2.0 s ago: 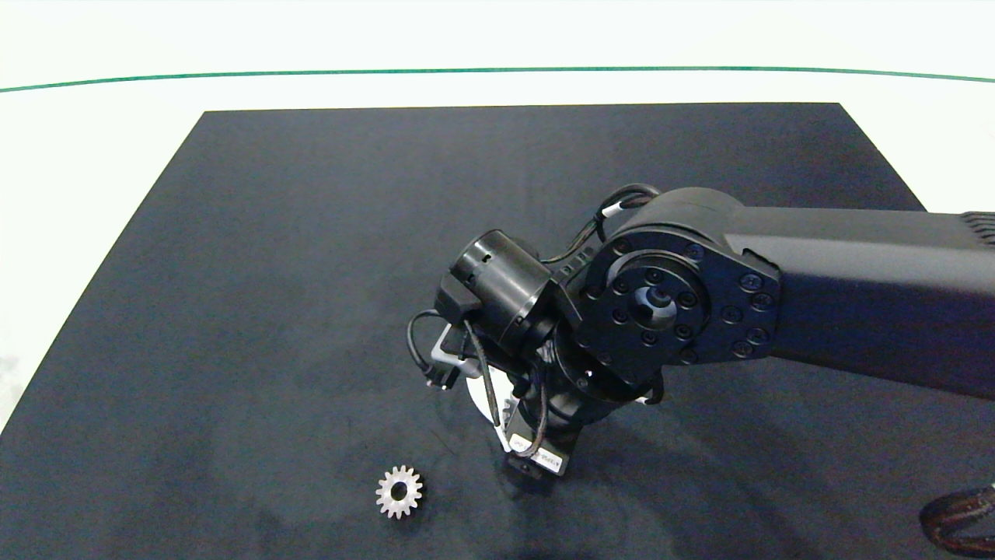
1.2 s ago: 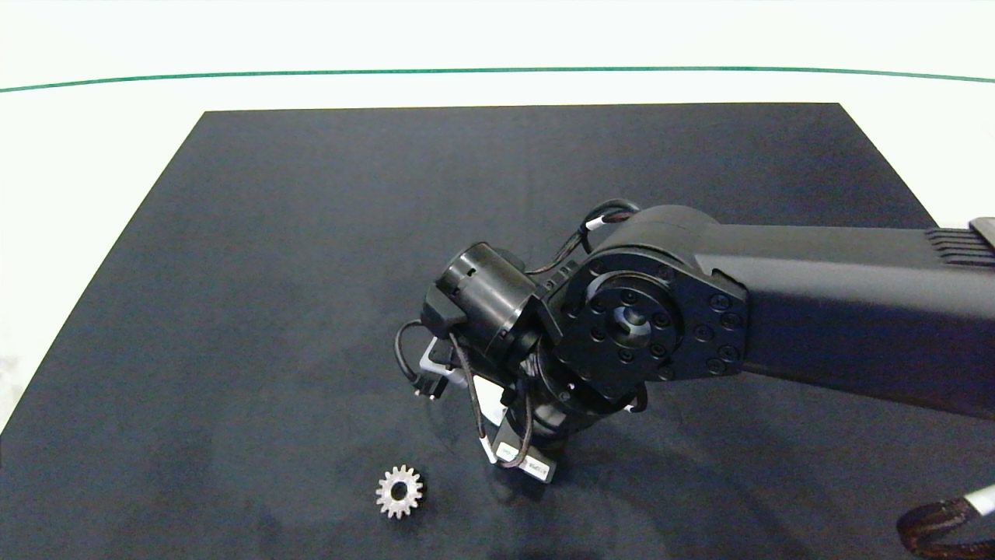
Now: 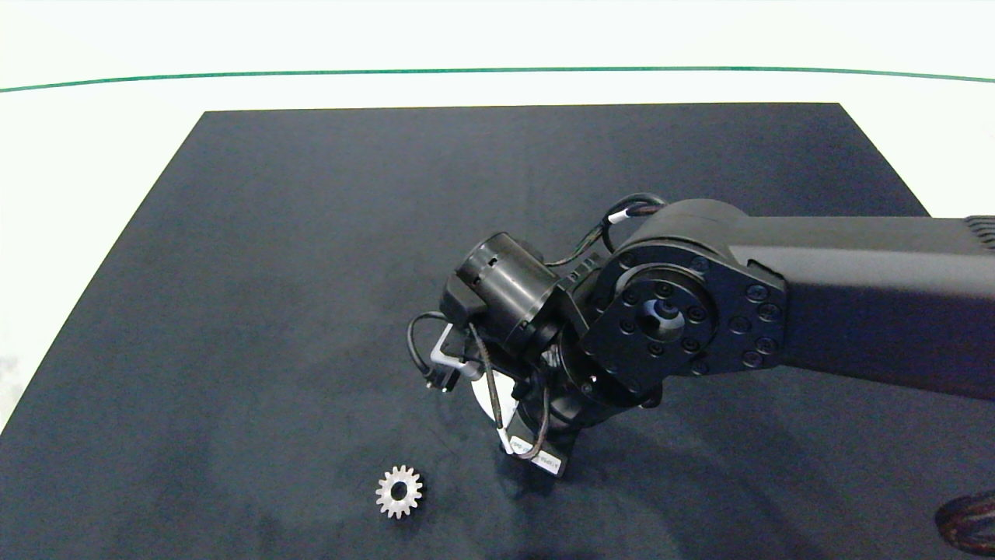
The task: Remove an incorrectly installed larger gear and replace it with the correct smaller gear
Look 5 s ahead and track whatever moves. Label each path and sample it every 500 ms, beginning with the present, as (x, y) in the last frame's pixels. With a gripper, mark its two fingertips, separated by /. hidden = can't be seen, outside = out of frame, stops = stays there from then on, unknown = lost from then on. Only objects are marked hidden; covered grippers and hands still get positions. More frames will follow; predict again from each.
larger silver gear: hidden hidden (630, 436) (658, 462) (686, 489) (692, 486) (688, 480) stops
robot's left gripper: outside outside outside outside outside outside outside outside/(7, 442) (105, 392)/(236, 384) (216, 418)/(340, 428) (274, 467)/(394, 476)
robot's right gripper: (530, 417)/(537, 399) (539, 398)/(541, 392) (620, 441)/(621, 437) (679, 493)/(680, 490) (681, 489)/(682, 486) (657, 525)/(704, 430) (664, 523)/(712, 428) (720, 459)/(787, 383) (855, 394)/(953, 347) (885, 385)/(987, 338) (887, 387)/(987, 338)

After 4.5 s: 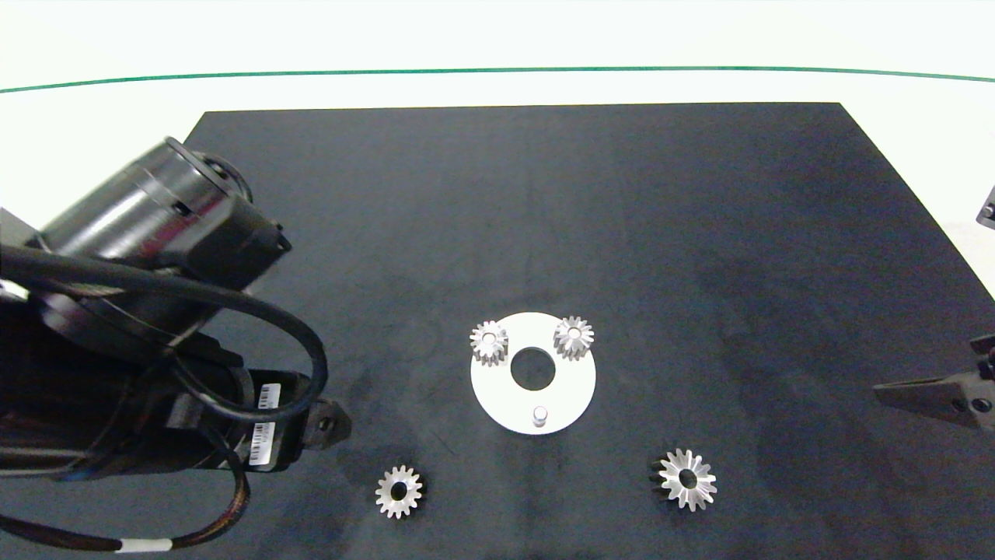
robot's left gripper: (219, 422)/(343, 432) (275, 469)/(395, 478) (310, 475)/(425, 484) (330, 487)/(439, 493) (339, 494)/(444, 499) (356, 499)/(449, 503) (368, 500)/(444, 503) (377, 502)/(437, 504) (392, 497)/(440, 498) (398, 497)/(435, 498) (402, 495)/(425, 496)

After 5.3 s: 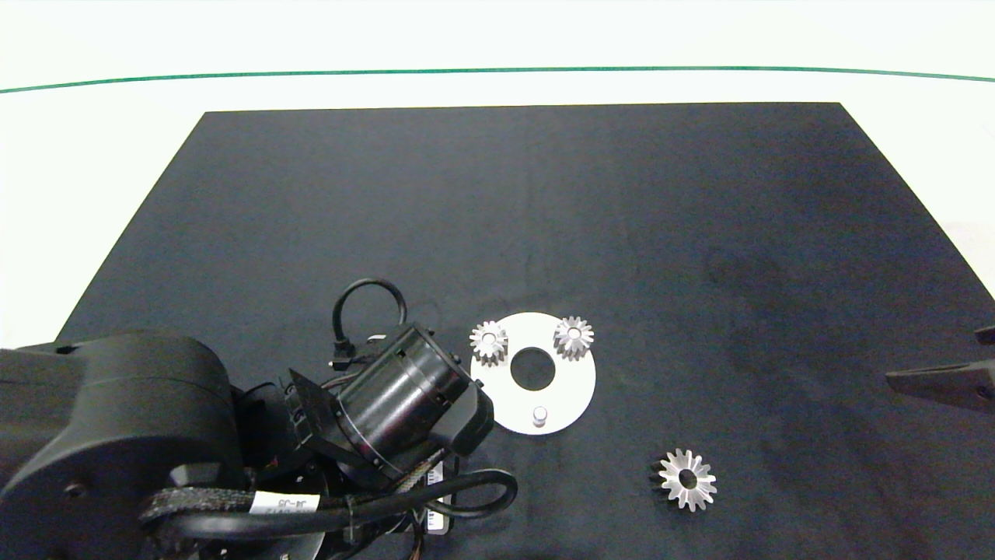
robot's left gripper: (402, 481)/(425, 483) (426, 425)/(452, 429) (507, 424)/(533, 429) (539, 418)/(563, 425) (539, 417)/(562, 425) (532, 411)/(553, 420) (538, 409)/(560, 418) (528, 411)/(549, 420) (491, 395)/(586, 430) (493, 395)/(590, 429) (363, 376)/(478, 387)
robot's right gripper: (894, 374)/(989, 331) (970, 363)/outside outside outside outside outside stops

